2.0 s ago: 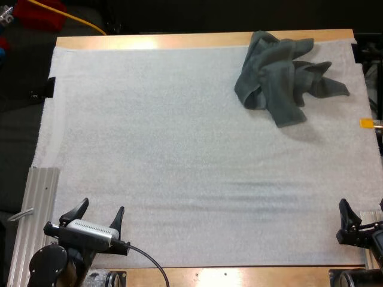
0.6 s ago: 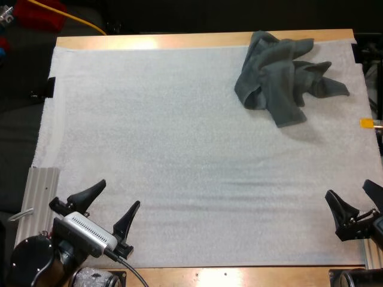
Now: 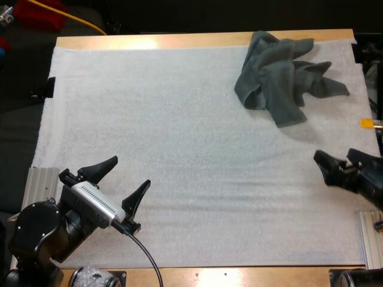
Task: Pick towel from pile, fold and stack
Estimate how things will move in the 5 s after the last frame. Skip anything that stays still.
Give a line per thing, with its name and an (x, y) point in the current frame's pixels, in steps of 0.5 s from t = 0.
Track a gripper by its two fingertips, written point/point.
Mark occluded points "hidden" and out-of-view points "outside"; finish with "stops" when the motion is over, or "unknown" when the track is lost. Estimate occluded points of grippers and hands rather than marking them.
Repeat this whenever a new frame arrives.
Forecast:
dark grey towel: (279, 88) (279, 88) (279, 88) (281, 87) (287, 83) (293, 80) (272, 115) (231, 139) (202, 179) (200, 190) (214, 179)
robot's left gripper: (117, 163)/(146, 181) (119, 164)/(147, 182) (125, 167)/(151, 187) (128, 169)/(154, 189) stops
robot's right gripper: (318, 155)/(353, 145) (302, 120)/(329, 127) (295, 111)/(314, 123) (291, 97)/(304, 108) (291, 99)/(291, 99) (307, 63)/(307, 63) (286, 77)/(287, 77) (228, 101)/(229, 101) (192, 127)/(192, 126) (219, 120)/(219, 119) (251, 88)/(255, 87)

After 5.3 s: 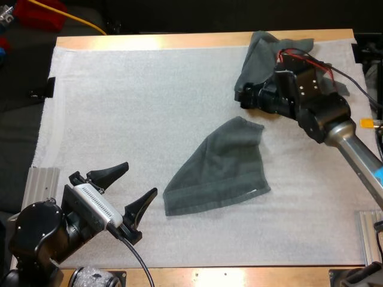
robot's left gripper: (128, 170)/(154, 190) (128, 170)/(154, 190) (130, 191)/(154, 207) (128, 219)/(152, 232) (128, 219)/(152, 232) (128, 219)/(152, 232) (128, 219)/(152, 232) (129, 219)/(153, 231) (151, 210)/(171, 214) (161, 206)/(182, 204) (167, 207)/(186, 203)
robot's right gripper: (242, 92)/(273, 83) (266, 126)/(297, 112) (273, 174)/(303, 160) (268, 188)/(296, 181) (263, 183)/(287, 188) (253, 178)/(274, 185) (260, 183)/(267, 185) (263, 184)/(264, 184) (266, 187)/(267, 187) stops

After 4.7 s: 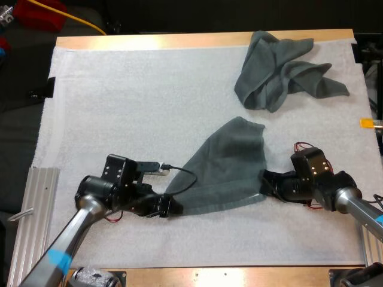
dark grey towel: (223, 173) (224, 173) (225, 172) (226, 167) (219, 177) (215, 207) (211, 227) (211, 213) (211, 205) (211, 200) (211, 197)
robot's left gripper: (164, 205)/(184, 202) (175, 209)/(193, 203) (183, 210)/(188, 209) (180, 194)/(181, 194) (178, 178)/(179, 178) (170, 209)/(171, 209) (169, 214)/(169, 214) (185, 191)/(186, 191) (180, 172)/(180, 172) (168, 158)/(168, 158) (167, 151)/(183, 141)
robot's right gripper: (266, 187)/(267, 188) (266, 187)/(267, 188) (266, 188)/(267, 188) (268, 174)/(269, 174) (270, 159)/(271, 159) (264, 192)/(265, 191) (264, 211)/(265, 210) (262, 181)/(263, 181) (256, 165)/(257, 165) (259, 156)/(261, 156) (242, 139)/(258, 144)

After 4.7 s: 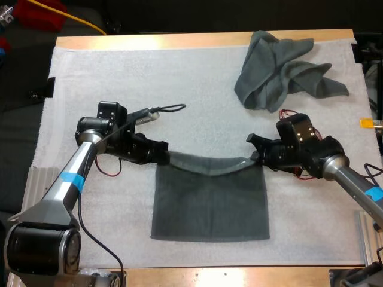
dark grey towel: (211, 199) (211, 196) (211, 193) stops
robot's left gripper: (168, 154)/(172, 152) (169, 144)/(182, 135) (172, 132)/(185, 123) (152, 137)/(170, 135) (135, 154)/(156, 157) (126, 181)/(148, 185) (122, 216)/(145, 217) (125, 220)/(147, 220) stops
robot's right gripper: (255, 152)/(262, 155) (239, 134)/(257, 137) (247, 120)/(265, 118) (267, 149)/(288, 143) (280, 167)/(303, 158) (294, 189)/(317, 179) (307, 209)/(330, 200) (296, 217)/(319, 210) (268, 226)/(286, 221) (260, 228)/(277, 224) (254, 228)/(271, 227)

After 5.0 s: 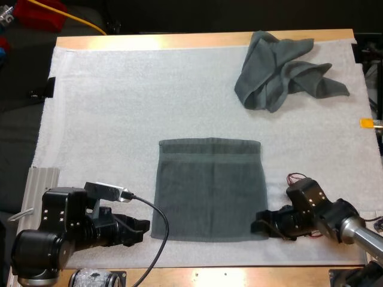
robot's left gripper: (126, 219)/(148, 219) (126, 219)/(148, 219) (134, 219)/(154, 217) (144, 216)/(162, 211) (148, 218)/(167, 211) (151, 221)/(169, 213) (162, 229)/(179, 221) (169, 231)/(178, 227) (170, 234)/(171, 234) (167, 242)/(167, 242) (181, 222)/(181, 221)
robot's right gripper: (254, 228)/(271, 227) (258, 230)/(267, 230) (262, 229)/(263, 229) (262, 228)/(262, 228) (262, 228)/(262, 228) (262, 228)/(262, 228) (262, 228)/(263, 228) (262, 228)/(263, 228) (263, 226)/(264, 226) (263, 234)/(264, 234) (248, 212)/(248, 212)

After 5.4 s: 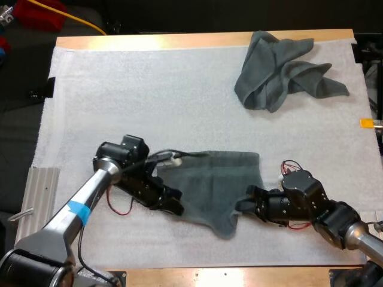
dark grey towel: (211, 188) (209, 180) (210, 175) stops
robot's left gripper: (182, 206)/(182, 206) (172, 188)/(173, 188) (171, 171)/(172, 170) (168, 170)/(175, 167) (165, 165)/(181, 157) (162, 173)/(179, 168) (146, 175)/(166, 174) (137, 190)/(158, 193) (134, 194)/(156, 197) (136, 188)/(157, 191) (137, 189)/(158, 192)
robot's right gripper: (240, 203)/(241, 203) (243, 190)/(244, 190) (261, 171)/(262, 172) (254, 167)/(258, 171) (245, 153)/(257, 159) (243, 164)/(255, 166) (255, 187)/(271, 185) (272, 188)/(293, 183) (282, 186)/(305, 181) (272, 176)/(294, 172) (261, 170)/(280, 169)

